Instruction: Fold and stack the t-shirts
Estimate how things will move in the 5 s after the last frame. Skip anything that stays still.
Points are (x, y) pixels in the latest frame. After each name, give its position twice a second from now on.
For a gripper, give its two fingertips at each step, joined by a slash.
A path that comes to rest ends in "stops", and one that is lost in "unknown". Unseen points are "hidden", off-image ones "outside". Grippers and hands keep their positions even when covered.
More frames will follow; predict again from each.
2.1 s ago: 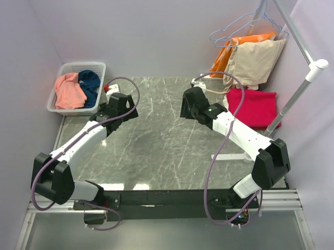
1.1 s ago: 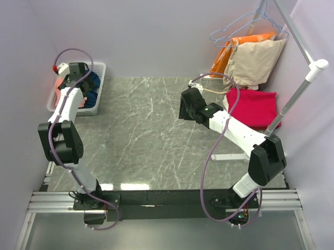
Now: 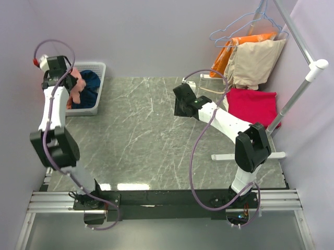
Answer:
salmon pink t-shirt: (73, 87) (106, 84) (158, 105) (169, 126) (151, 138) (147, 134) (147, 122) (158, 108) (173, 142) (166, 144) (166, 144)
robot's left gripper: (72, 84)/(72, 84) (115, 63)/(115, 63) (165, 81)/(165, 81) (137, 94)/(137, 94) (129, 106)/(129, 106) (120, 108)/(120, 108) (107, 105)/(107, 105) (97, 106)/(97, 106) (109, 124)/(126, 115) (120, 128)/(137, 121) (131, 142)/(140, 139)
robot's right gripper: (178, 112)/(184, 113) (195, 108)/(201, 110) (213, 112)/(218, 116) (204, 111)/(213, 115) (178, 136)/(186, 135) (169, 144)/(173, 144) (179, 129)/(179, 129) (214, 95)/(214, 95) (202, 104)/(202, 104) (201, 109)/(201, 109) (199, 110)/(199, 110)

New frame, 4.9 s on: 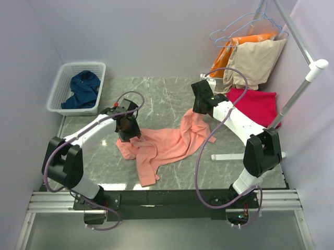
salmon pink t-shirt: (166, 144) (166, 144) (166, 140) (165, 129) (164, 125) stops
robot's left gripper: (130, 141)/(139, 138) (133, 146)/(139, 143) (128, 130)/(128, 130) (106, 109)/(107, 108) (107, 110)/(120, 103) (139, 136)/(142, 135) (137, 153)/(140, 152) (141, 153)/(144, 152) (142, 152)/(142, 152) (137, 148)/(137, 148) (127, 135)/(127, 135)
robot's right gripper: (199, 109)/(199, 109) (201, 110)/(201, 110) (206, 108)/(206, 108) (220, 105)/(220, 105) (213, 100)/(216, 101) (213, 111)/(215, 112) (214, 118)/(216, 119) (214, 118)/(216, 119) (214, 118)/(216, 119) (214, 119)/(215, 119) (214, 125)/(219, 127)

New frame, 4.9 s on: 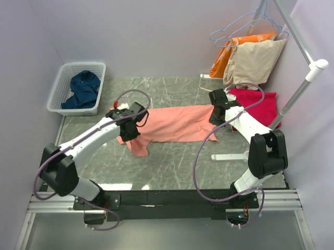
salmon pink t-shirt: (163, 126) (163, 123) (161, 125) (160, 125) (160, 125) (160, 118) (174, 118) (227, 141) (222, 148) (219, 149) (218, 149)
robot's left gripper: (130, 138)/(130, 138) (99, 124)/(99, 124) (91, 122)/(91, 122) (94, 122)/(94, 122) (93, 122)/(93, 122) (86, 109)/(86, 109) (58, 67)/(58, 67) outside (118, 98)/(120, 97) (149, 134)/(158, 131) (175, 151)/(180, 146)
robot's right gripper: (215, 124)/(218, 125) (214, 134)/(219, 136) (209, 141)/(213, 142) (205, 147)/(209, 148) (206, 148)/(206, 148) (215, 119)/(215, 119) (245, 87)/(245, 87) (269, 99)/(269, 99) (233, 104)/(233, 104) (227, 105)/(227, 105) (227, 110)/(227, 110)

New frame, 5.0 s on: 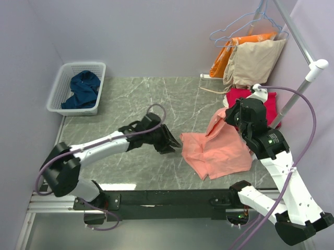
salmon pink t-shirt: (218, 149) (218, 149) (218, 149) (218, 149) (218, 149) (218, 149) (215, 146) (204, 140) (180, 126) (159, 116) (140, 110)
robot's left gripper: (175, 151)/(180, 146) (184, 158)/(189, 153) (188, 158)/(192, 154) (184, 163)/(189, 159) (185, 161)/(190, 157) (188, 158)/(191, 157) (188, 157)/(188, 157) (176, 132)/(176, 132) (132, 112)/(132, 112) (80, 83)/(80, 83) (43, 72)/(43, 72)
robot's right gripper: (227, 110)/(227, 110) (226, 113)/(226, 113) (228, 112)/(228, 112) (227, 114)/(227, 114) (226, 114)/(226, 114) (225, 114)/(225, 114) (225, 114)/(225, 114) (225, 114)/(225, 114) (232, 100)/(232, 100) (244, 87)/(244, 87) (254, 78)/(254, 78)

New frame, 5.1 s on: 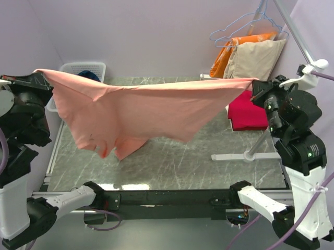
salmon pink t-shirt: (137, 109) (154, 116) (131, 91) (122, 126) (153, 157) (158, 147) (159, 129) (160, 114) (159, 103) (132, 104) (144, 123)
robot's left gripper: (41, 70)/(41, 70) (73, 39)/(73, 39) (27, 40)/(27, 40) outside (124, 64)/(124, 64) (128, 73)/(128, 73) (114, 65)/(114, 65) (114, 63)/(114, 63) (84, 45)/(84, 45) (20, 56)/(20, 56) (52, 28)/(52, 28)
robot's right gripper: (254, 79)/(254, 79) (237, 81)/(237, 81) (246, 83)/(246, 83) (258, 88)/(258, 88) (215, 109)/(215, 109) (206, 99)/(206, 99) (219, 89)/(219, 89) (217, 85)/(217, 85) (235, 75)/(235, 75) (251, 86)/(251, 86) (239, 80)/(239, 80)

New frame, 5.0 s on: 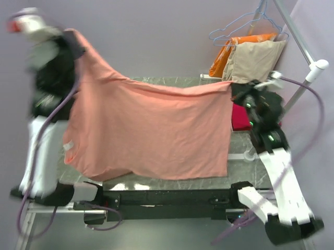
salmon pink t-shirt: (145, 125) (159, 146) (156, 135) (157, 129) (160, 127) (160, 127) (160, 127) (159, 125) (157, 121) stops
robot's left gripper: (76, 32)/(76, 32) (130, 83)/(130, 83) (120, 74)/(120, 74) (117, 71)/(117, 71) (111, 75)/(124, 69) (116, 82)/(130, 78) (122, 105)/(137, 102) (122, 107)/(136, 102) (117, 102)/(130, 97) (116, 100)/(130, 96) (105, 127)/(122, 121)
robot's right gripper: (231, 83)/(231, 83) (209, 97)/(209, 97) (209, 86)/(209, 86) (216, 85)/(216, 85) (212, 78)/(216, 81) (207, 86)/(211, 88) (200, 102)/(203, 104) (199, 112)/(203, 114) (201, 118)/(204, 119) (208, 120)/(210, 121) (187, 125)/(190, 126)

